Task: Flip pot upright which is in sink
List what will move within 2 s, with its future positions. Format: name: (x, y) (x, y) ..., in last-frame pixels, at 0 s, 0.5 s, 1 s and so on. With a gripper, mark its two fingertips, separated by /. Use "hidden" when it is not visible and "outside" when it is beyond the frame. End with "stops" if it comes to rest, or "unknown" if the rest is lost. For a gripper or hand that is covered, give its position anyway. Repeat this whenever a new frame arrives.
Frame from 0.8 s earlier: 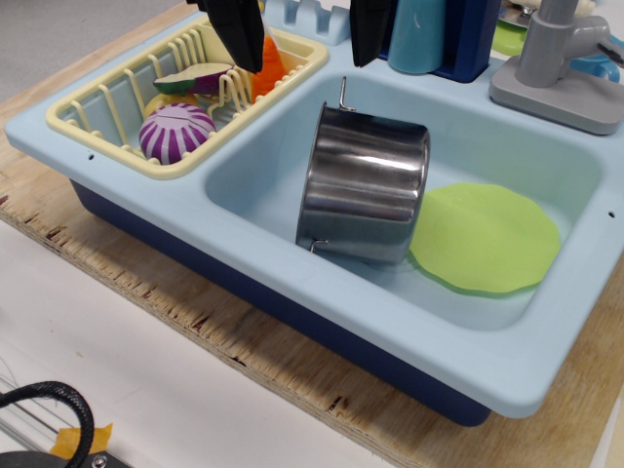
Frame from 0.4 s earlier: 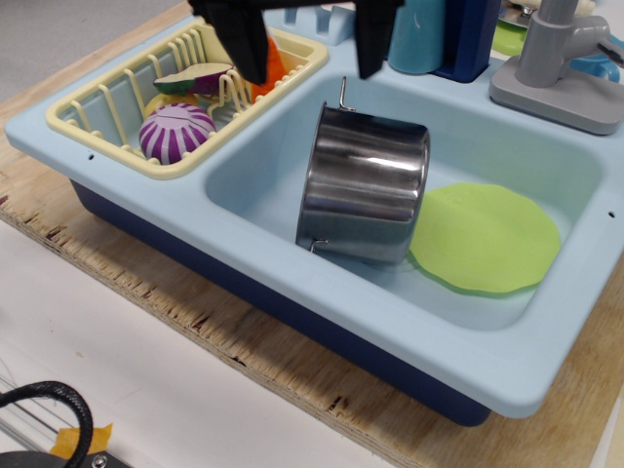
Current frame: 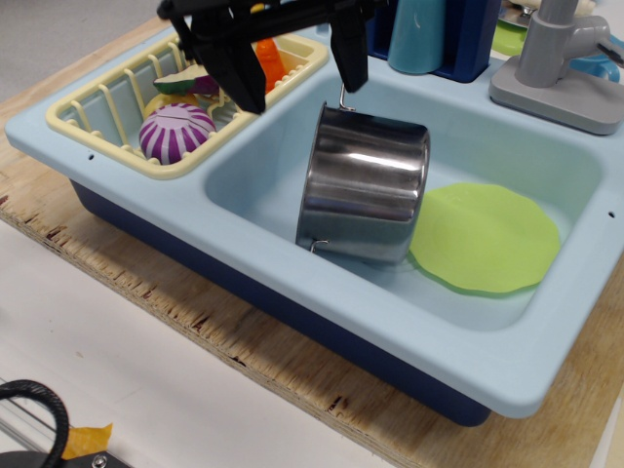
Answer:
stainless steel pot: (363, 183) (363, 183) (363, 183) (366, 186) (338, 166)
black robot gripper: (259, 113)/(353, 92) (278, 139)/(362, 104) (296, 165)/(372, 116) (327, 184)/(394, 141) (348, 168)/(396, 156)

